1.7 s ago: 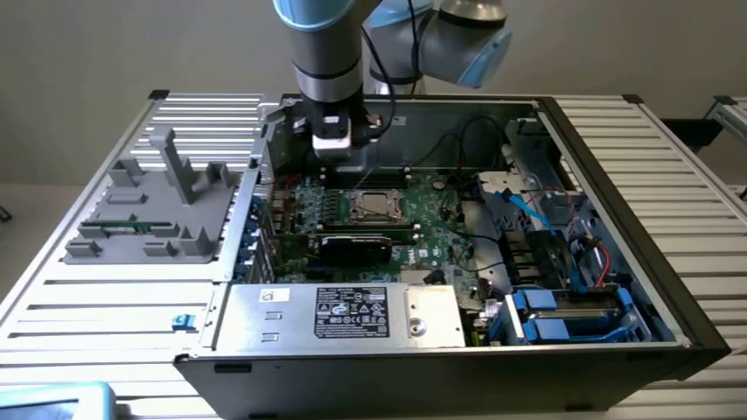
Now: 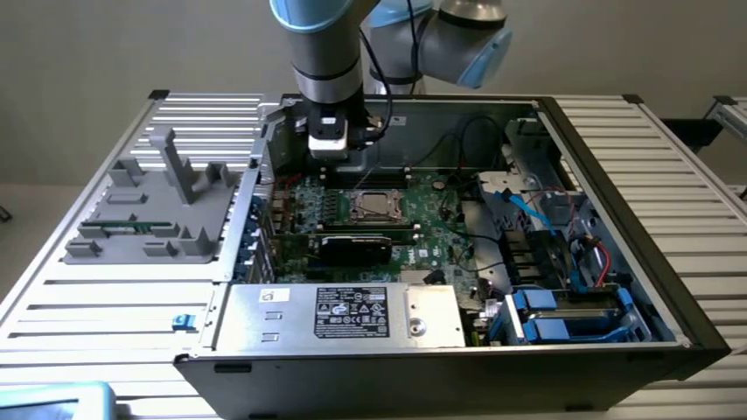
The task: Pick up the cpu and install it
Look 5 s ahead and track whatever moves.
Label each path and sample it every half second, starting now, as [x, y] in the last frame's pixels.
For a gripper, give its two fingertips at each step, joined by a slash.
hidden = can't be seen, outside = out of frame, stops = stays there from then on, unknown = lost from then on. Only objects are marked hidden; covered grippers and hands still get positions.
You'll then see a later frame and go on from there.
gripper: [344, 158]/[345, 158] [347, 158]/[347, 158] [350, 159]/[350, 159] [354, 162]/[354, 162] [356, 166]/[356, 166] [355, 167]/[355, 167] [354, 166]/[354, 166] [354, 169]/[355, 169] [355, 171]/[355, 171] stops

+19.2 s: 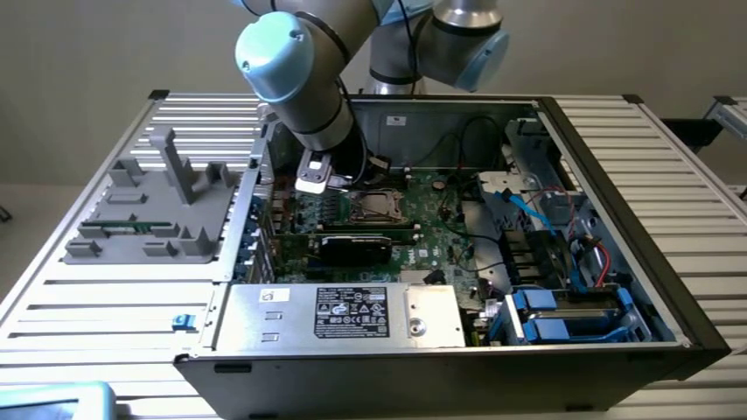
gripper: [366, 186]/[366, 186] [367, 186]/[368, 186] [369, 186]/[369, 186] [370, 187]/[370, 187] [371, 187]/[371, 187] [373, 187]/[373, 187] [375, 187]/[375, 187] [377, 187]/[378, 187] stops

